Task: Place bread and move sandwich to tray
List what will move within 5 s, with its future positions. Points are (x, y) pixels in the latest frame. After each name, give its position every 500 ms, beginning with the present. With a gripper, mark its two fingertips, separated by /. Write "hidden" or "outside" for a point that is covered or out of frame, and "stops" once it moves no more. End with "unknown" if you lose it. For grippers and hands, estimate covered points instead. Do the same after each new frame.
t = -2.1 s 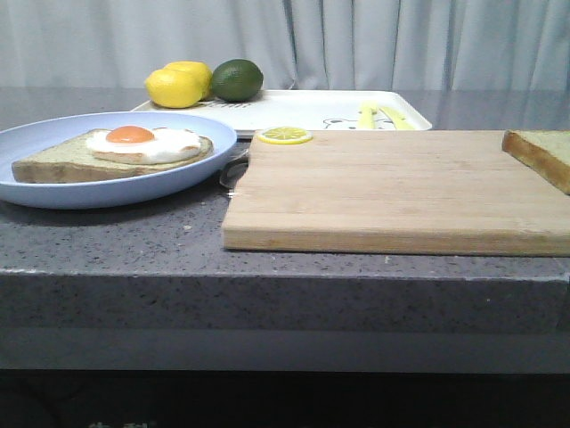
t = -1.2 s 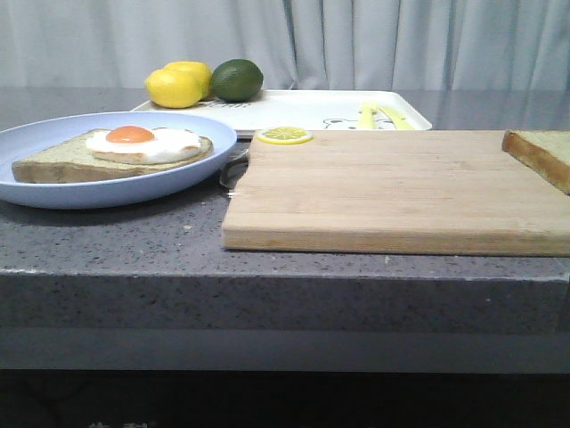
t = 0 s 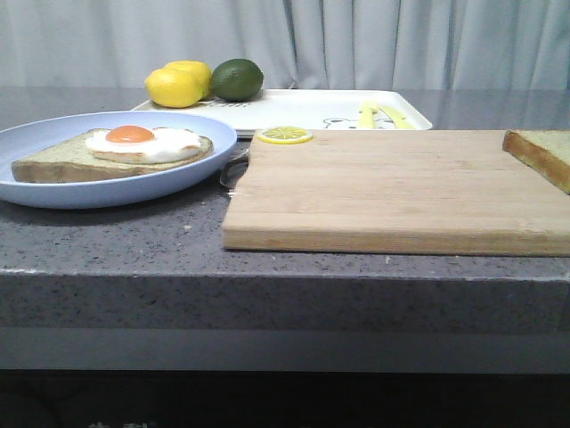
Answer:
plain bread slice: (556, 157) (556, 157) (556, 157) (556, 157) (556, 157) (553, 157) (551, 157) hidden (87, 68) (105, 118) (100, 126)
robot's right gripper: outside outside outside outside outside outside outside outside outside (168, 88)/(175, 101) (164, 91)/(185, 124)

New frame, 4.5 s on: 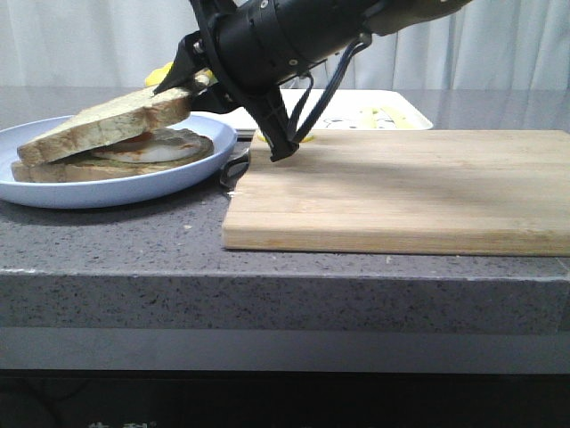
plain bread slice: (107, 125) (99, 127) (99, 127) (99, 127) (99, 127) (99, 127) (99, 127) (99, 126) (101, 124) (102, 116) (111, 63)
light blue plate: (102, 160) (102, 160) (102, 160) (102, 160) (102, 160) (102, 160) (102, 160) (102, 160) (103, 158) (103, 151) (115, 101)
bread slice with fried egg: (113, 157) (113, 157) (113, 157) (113, 157) (113, 157) (113, 157) (113, 157) (113, 157) (115, 155) (113, 150) (121, 98)
robot's left gripper: outside outside outside outside outside outside outside outside/(28, 163) outside/(29, 179) (1, 164)/(8, 162) (15, 97)/(18, 95)
robot's right gripper: (168, 91)/(176, 104) (168, 87)/(189, 120) (286, 3)/(291, 9) outside outside outside outside stops

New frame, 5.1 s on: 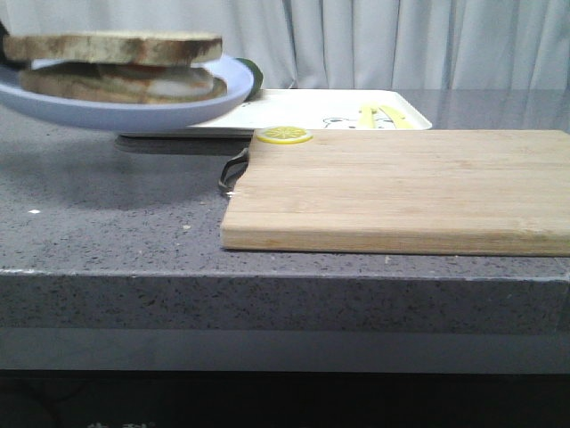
plain bread slice: (113, 49) (186, 30) (250, 60) (259, 75) (267, 79) (271, 81) stops
light blue plate: (118, 88) (184, 59) (249, 83) (258, 98) (266, 101) (270, 105) stops
bread slice with fried egg: (124, 85) (194, 62) (256, 86) (265, 98) (272, 101) stops
robot's left gripper: (18, 76)/(21, 75) (130, 37)/(132, 35) (191, 85)/(193, 84) (203, 100)/(205, 99) (198, 106)/(220, 92) (188, 89)/(209, 75) (194, 40)/(194, 40) (143, 39)/(143, 39) (28, 131)/(28, 131) outside outside

